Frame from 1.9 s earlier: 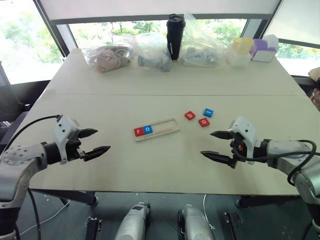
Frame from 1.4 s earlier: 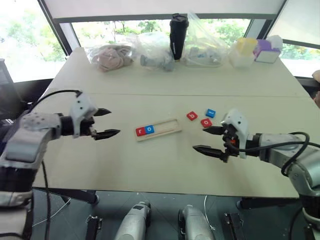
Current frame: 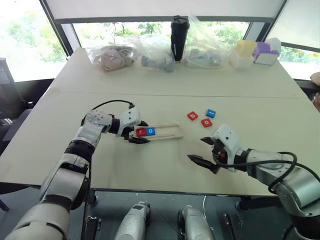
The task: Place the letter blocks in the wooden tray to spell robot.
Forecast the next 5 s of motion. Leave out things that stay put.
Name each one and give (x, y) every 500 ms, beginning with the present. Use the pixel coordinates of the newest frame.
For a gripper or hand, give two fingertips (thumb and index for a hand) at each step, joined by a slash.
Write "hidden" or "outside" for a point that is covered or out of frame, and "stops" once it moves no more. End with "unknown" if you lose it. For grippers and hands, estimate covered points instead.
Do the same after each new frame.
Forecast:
wooden tray: (159, 131) (157, 139) (153, 139) stops
red letter r block: (141, 132) (140, 136) (136, 137) stops
blue letter o block: (150, 131) (150, 136) (146, 137) stops
red letter b block: (193, 116) (194, 116) (189, 115) (187, 115) (190, 110) (201, 123) (205, 136) (204, 141) (203, 144) (203, 144) (198, 141)
blue letter t block: (211, 113) (212, 114) (206, 112) hidden hidden (205, 111) stops
left gripper: (149, 125)/(150, 141) (149, 128)/(148, 148) (137, 124)/(136, 144) (123, 113)/(131, 132) (121, 109)/(133, 127) (130, 112)/(141, 130) (134, 116)/(144, 134) (132, 116)/(142, 134) (136, 124)/(141, 147) (142, 132)/(145, 157) (141, 134)/(145, 158)
right gripper: (201, 139)/(187, 155) (203, 139)/(189, 155) (204, 115)/(189, 127) (192, 107)/(181, 120) (190, 103)/(183, 112) (202, 119)/(196, 122) (210, 126)/(202, 131) (217, 114)/(205, 123) (213, 125)/(204, 141) (206, 138)/(201, 153) (201, 136)/(197, 145)
human hand on the right: (319, 95)/(317, 94) (319, 95)/(318, 94) (314, 91)/(310, 90) (311, 89)/(308, 88) stops

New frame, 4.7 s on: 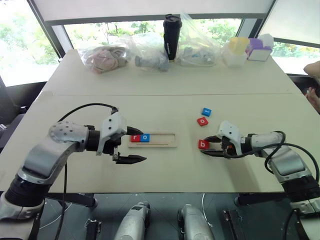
red letter b block: (203, 145) (183, 137) (157, 132) (154, 136) (154, 136) (154, 136) (153, 136) (151, 137) stops
left gripper: (143, 133)/(147, 158) (133, 132)/(138, 155) (121, 131)/(128, 152) (121, 131)/(130, 152) (122, 131)/(131, 152) (123, 131)/(132, 151) (123, 128)/(132, 149) (122, 128)/(131, 148) (123, 126)/(132, 147) (128, 124)/(137, 144) (132, 122)/(142, 142)
right gripper: (204, 139)/(201, 151) (185, 132)/(182, 141) (159, 127)/(157, 137) (155, 130)/(153, 140) (156, 123)/(154, 138) (161, 113)/(158, 132) (162, 116)/(158, 135) (161, 118)/(157, 137) (166, 117)/(161, 135) (180, 116)/(173, 131) (194, 115)/(185, 126)

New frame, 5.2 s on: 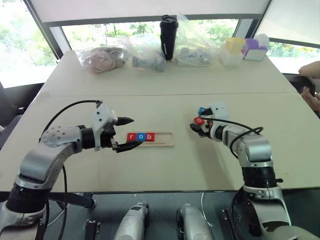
red letter o block: (199, 121) (207, 119) (202, 137) (201, 143) (202, 143) (202, 143) (178, 130) (163, 129) (159, 134) (158, 136) (158, 136)
left gripper: (134, 121)/(143, 141) (136, 123)/(146, 143) (143, 128)/(150, 150) (141, 130)/(147, 151) (137, 130)/(144, 152) (134, 131)/(142, 152) (129, 127)/(137, 148) (125, 125)/(134, 146) (124, 125)/(134, 145) stops
right gripper: (200, 114)/(190, 125) (206, 113)/(202, 122) (205, 133)/(198, 138) (218, 128)/(205, 142) (209, 127)/(202, 146) (199, 136)/(199, 149) (176, 125)/(173, 135) (162, 124)/(158, 134) (158, 128)/(155, 139) (158, 127)/(154, 141) (158, 124)/(151, 143)

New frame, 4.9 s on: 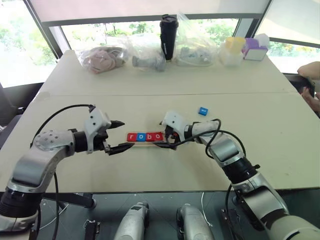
right gripper: (159, 124)/(154, 143) (160, 122)/(151, 140) (160, 117)/(151, 135) (161, 118)/(151, 135) (162, 109)/(151, 126) (170, 105)/(159, 121) (180, 110)/(171, 127) (174, 114)/(166, 132) (171, 116)/(163, 134) (201, 99)/(189, 110) (207, 99)/(195, 108)
human hand on the left: outside outside (283, 67)/(281, 64) (279, 69)/(275, 64) outside outside (278, 67)/(273, 62) outside outside outside outside

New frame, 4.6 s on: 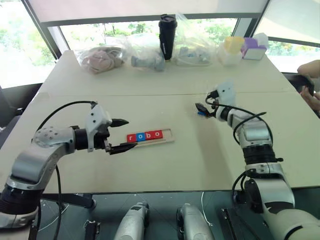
blue letter t block: (202, 111) (202, 111) (202, 112) (197, 116) (196, 128) (195, 140) (196, 142) (195, 141) (195, 141) (178, 129) (168, 131)
left gripper: (129, 122)/(138, 143) (129, 122)/(138, 143) (129, 122)/(138, 143) (130, 124)/(139, 145) (133, 125)/(141, 147) (135, 127)/(143, 149) (135, 127)/(142, 150) (134, 129)/(141, 151) (134, 130)/(140, 153) (130, 128)/(138, 150) (130, 129)/(138, 151)
right gripper: (208, 95)/(195, 104) (207, 100)/(195, 109) (205, 105)/(194, 114) (201, 113)/(193, 119) (198, 121)/(188, 130) (195, 129)/(183, 141) (199, 132)/(187, 144) (198, 134)/(192, 145) (197, 136)/(196, 146) (181, 125)/(180, 134) (170, 126)/(171, 135)

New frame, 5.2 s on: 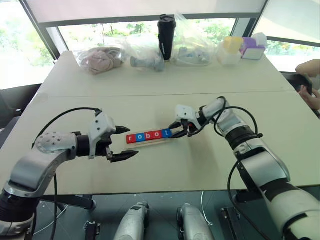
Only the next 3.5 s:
left gripper: (130, 130)/(139, 151) (131, 130)/(139, 151) (131, 129)/(140, 150) (131, 128)/(140, 150) (125, 126)/(135, 147) (113, 121)/(124, 139) (109, 123)/(120, 141) (105, 132)/(117, 149)
right gripper: (169, 127)/(170, 137) (167, 128)/(169, 138) (167, 127)/(168, 138) (165, 124)/(166, 140) (177, 106)/(172, 123) (175, 108)/(169, 126) (174, 110)/(167, 128) (182, 97)/(172, 118)

